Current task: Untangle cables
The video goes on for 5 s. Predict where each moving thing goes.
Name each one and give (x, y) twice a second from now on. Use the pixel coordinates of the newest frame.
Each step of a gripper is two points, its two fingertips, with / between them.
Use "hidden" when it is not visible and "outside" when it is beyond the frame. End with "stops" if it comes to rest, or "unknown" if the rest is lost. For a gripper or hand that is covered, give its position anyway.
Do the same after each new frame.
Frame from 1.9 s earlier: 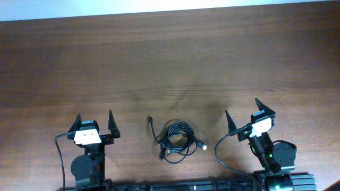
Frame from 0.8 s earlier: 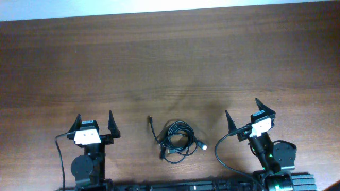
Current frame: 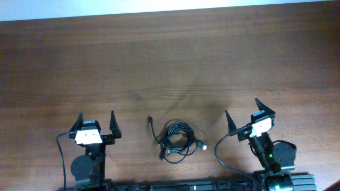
tangled black cable bundle: (177, 140) (177, 140) (177, 140) (177, 140) (177, 140) (177, 140) (178, 132) (179, 124) (190, 98) (189, 73) (191, 79)
robot's left gripper: (83, 114)/(112, 111) (88, 112)/(117, 113) (100, 100)/(129, 110) (146, 94)/(165, 113) (159, 108)/(173, 128) (166, 120)/(176, 141) (173, 119)/(178, 130) (176, 114)/(176, 115) (189, 86)/(189, 86) (182, 61)/(183, 62) (184, 66)/(185, 66)
robot's right gripper: (227, 110)/(254, 99) (227, 110)/(254, 99) (227, 110)/(254, 99) (227, 110)/(254, 99) (227, 110)/(254, 99) (227, 110)/(254, 99) (227, 110)/(254, 99) (227, 110)/(254, 99) (227, 110)/(254, 99) (229, 107)/(253, 98) (226, 95)/(248, 87)

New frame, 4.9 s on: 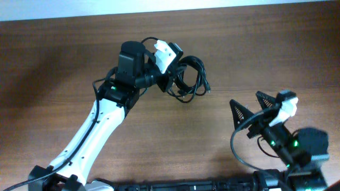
tangled black cable bundle: (189, 78) (200, 81) (209, 76) (209, 65) (203, 65) (202, 63) (202, 64) (202, 66) stops
robot's left gripper: (184, 65)/(185, 66) (203, 67)/(203, 68) (206, 57)/(211, 75) (172, 48)/(192, 70) (171, 46)/(192, 65) (186, 47)/(206, 70) (195, 51)/(205, 63) (196, 54)/(196, 55) (176, 60)/(176, 60) (191, 64)/(192, 64) (195, 64)/(195, 64)
robot's right gripper: (232, 100)/(255, 92) (211, 90)/(222, 81) (213, 85)/(214, 85) (219, 68)/(220, 67) (212, 78)/(212, 78) (214, 75)/(214, 75) (213, 78)/(213, 77) (211, 87)/(216, 67) (214, 74)/(226, 61) (218, 70)/(222, 65) (219, 67)/(219, 67)

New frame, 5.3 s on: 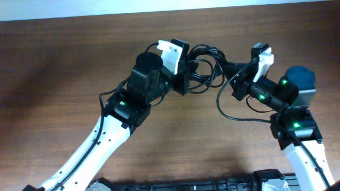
robot's right gripper: (223, 64)/(223, 64) (238, 62)/(238, 62) (216, 68)/(227, 60) (222, 63)/(222, 63) (226, 62)/(227, 62) (218, 65)/(229, 55) (219, 64)/(224, 59) (223, 61)/(223, 61) (233, 57)/(239, 56) (221, 64)/(223, 62) (222, 63)/(222, 62)

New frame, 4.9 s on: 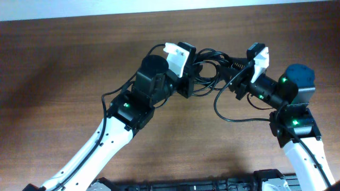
tangled black cable bundle: (210, 71) (206, 70) (200, 70) (196, 68) (202, 68) (203, 71) (205, 71) (211, 72) (202, 67) (200, 67) (207, 75)
robot's left gripper: (200, 66)/(201, 66) (193, 70)/(194, 70) (193, 71)/(193, 71) (183, 65)/(184, 65) (190, 63)/(190, 64) (191, 66)/(192, 66) (195, 66)/(195, 66) (204, 71)/(205, 71) (190, 62)/(190, 63) (189, 63)/(190, 64) (198, 72)/(198, 73)
robot's right gripper: (219, 65)/(225, 60) (221, 62)/(221, 62) (225, 61)/(225, 61) (230, 59)/(244, 60) (217, 68)/(232, 59) (219, 64)/(233, 56) (221, 64)/(234, 58) (227, 64)/(241, 63) (249, 70)/(263, 78) (219, 62)/(229, 54) (215, 74)/(221, 59)

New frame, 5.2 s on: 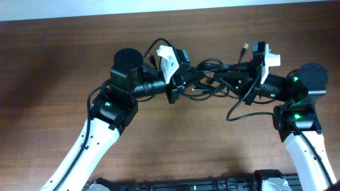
tangled black cable bundle: (210, 79) (211, 68) (211, 70) (211, 71) (211, 73) (212, 72) (211, 80) (209, 80) (208, 75) (209, 73) (213, 75)
robot's left gripper: (204, 74)/(204, 74) (179, 57)/(195, 82) (166, 53)/(186, 75) (152, 56)/(178, 61) (141, 78)/(167, 73) (161, 62)/(184, 80) (177, 56)/(196, 80) (201, 71)/(201, 71) (189, 62)/(189, 62) (197, 64)/(197, 64) (202, 67)/(202, 67)
robot's right gripper: (216, 72)/(216, 71) (220, 61)/(220, 61) (219, 63)/(219, 63) (217, 68)/(217, 68) (218, 66)/(218, 65) (219, 63)/(219, 63) (215, 74)/(215, 74) (214, 82)/(215, 72) (230, 69)/(237, 54) (230, 72)/(233, 61) (231, 67)/(231, 67)

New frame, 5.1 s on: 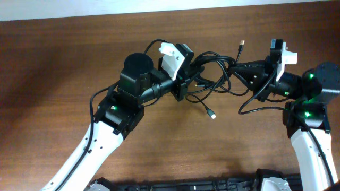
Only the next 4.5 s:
tangled black cable bundle: (214, 76) (217, 81) (210, 75) (206, 72) (216, 82) (225, 92) (207, 68) (218, 79) (230, 89) (239, 94)
robot's left gripper: (201, 67)/(202, 67) (208, 77)/(208, 77) (197, 72)/(197, 72) (197, 65)/(197, 65) (206, 72)/(206, 72) (215, 86)/(215, 87) (194, 62)/(194, 62) (207, 72)/(207, 72) (222, 88)/(222, 88) (218, 100)/(218, 101)
robot's right gripper: (231, 67)/(231, 67) (240, 52)/(240, 52) (234, 57)/(249, 49) (230, 66)/(242, 57) (230, 66)/(242, 56) (233, 59)/(247, 51) (235, 64)/(247, 57) (233, 67)/(245, 57) (236, 61)/(252, 52) (267, 49)/(293, 54)

